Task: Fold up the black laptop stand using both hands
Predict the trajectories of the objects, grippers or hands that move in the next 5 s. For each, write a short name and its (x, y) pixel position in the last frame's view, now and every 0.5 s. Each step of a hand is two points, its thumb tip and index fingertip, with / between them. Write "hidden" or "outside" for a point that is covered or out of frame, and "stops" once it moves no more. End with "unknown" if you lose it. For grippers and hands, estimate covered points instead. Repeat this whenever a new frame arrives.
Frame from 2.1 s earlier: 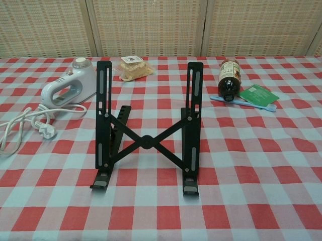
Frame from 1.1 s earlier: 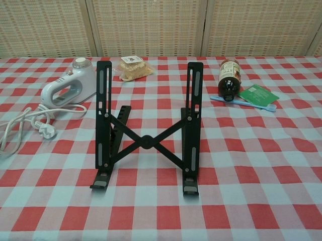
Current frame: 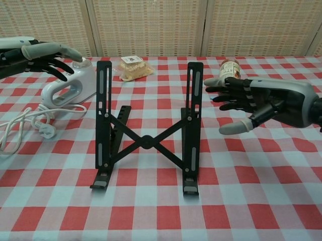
black laptop stand: (148, 131) (135, 133) (123, 135) (118, 140) (110, 148) (110, 148) (110, 149) stops
left robot hand: (60, 47)/(81, 60) (70, 44)/(92, 60) (65, 46)/(92, 68) (35, 50)/(76, 78) (0, 63)/(56, 91) (0, 64)/(55, 91) (1, 69)/(56, 92) (6, 79)/(60, 79) (20, 134)/(67, 98) (49, 159)/(86, 123) (66, 168)/(95, 136)
right robot hand: (220, 131)/(204, 82) (183, 130)/(180, 80) (180, 135)/(170, 81) (196, 146)/(171, 81) (201, 166)/(163, 90) (188, 197)/(151, 120) (186, 210)/(152, 138) (190, 189)/(154, 117) (209, 111)/(174, 49) (214, 112)/(181, 54) (216, 115)/(184, 58)

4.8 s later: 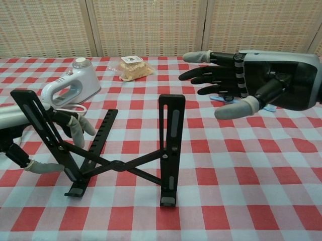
left robot hand: (63, 168)/(94, 134) (69, 170)/(96, 140) (70, 168)/(96, 141) (71, 167)/(96, 141) (70, 164)/(95, 141) (68, 163)/(90, 139) (69, 165)/(89, 145) (69, 164)/(91, 146) stops
right robot hand: (215, 114)/(184, 57) (217, 115)/(186, 59) (217, 119)/(185, 62) (216, 135)/(182, 74) (216, 154)/(176, 88) (216, 156)/(175, 89) (212, 166)/(175, 107) (193, 168)/(179, 147) (177, 173)/(175, 153) (175, 169)/(176, 159) (172, 170)/(174, 162)

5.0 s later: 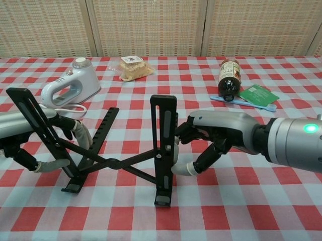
black laptop stand: (105, 149) (105, 149) (107, 146) (119, 136) (128, 131) (129, 130) (132, 144) (133, 148) stops
left robot hand: (69, 162)/(91, 144) (66, 158)/(96, 128) (55, 147)/(89, 98) (48, 139)/(82, 89) (45, 129)/(78, 80) (37, 118)/(69, 70) (26, 103)/(56, 56) (55, 108)/(88, 67) (83, 118)/(119, 83) (86, 126)/(122, 95) (81, 130)/(115, 100)
right robot hand: (172, 170)/(174, 162) (176, 167)/(167, 136) (161, 159)/(148, 97) (166, 125)/(169, 72) (180, 97)/(183, 47) (182, 90)/(183, 37) (192, 76)/(191, 17) (200, 101)/(168, 32) (201, 122)/(149, 65) (191, 143)/(132, 102) (188, 150)/(130, 117)

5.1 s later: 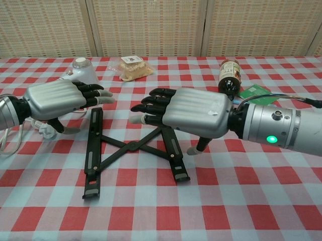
black laptop stand: (133, 148) (133, 148) (133, 148) (128, 148) (125, 149) (124, 152) (122, 155) (121, 157) (121, 157) (119, 157) (118, 157)
left robot hand: (80, 131)/(114, 100) (82, 135)/(114, 103) (84, 137)/(115, 102) (85, 139)/(116, 104) (88, 141)/(119, 104) (89, 139)/(118, 100) (83, 133)/(112, 93) (66, 122)/(95, 82) (51, 116)/(78, 75) (43, 115)/(70, 74) (40, 115)/(67, 74)
right robot hand: (188, 152)/(129, 119) (184, 152)/(127, 118) (181, 150)/(128, 115) (174, 150)/(120, 116) (166, 153)/(110, 116) (158, 154)/(100, 114) (150, 155)/(88, 113) (157, 162)/(88, 132) (161, 170)/(89, 155) (149, 171)/(84, 164) (138, 170)/(90, 169)

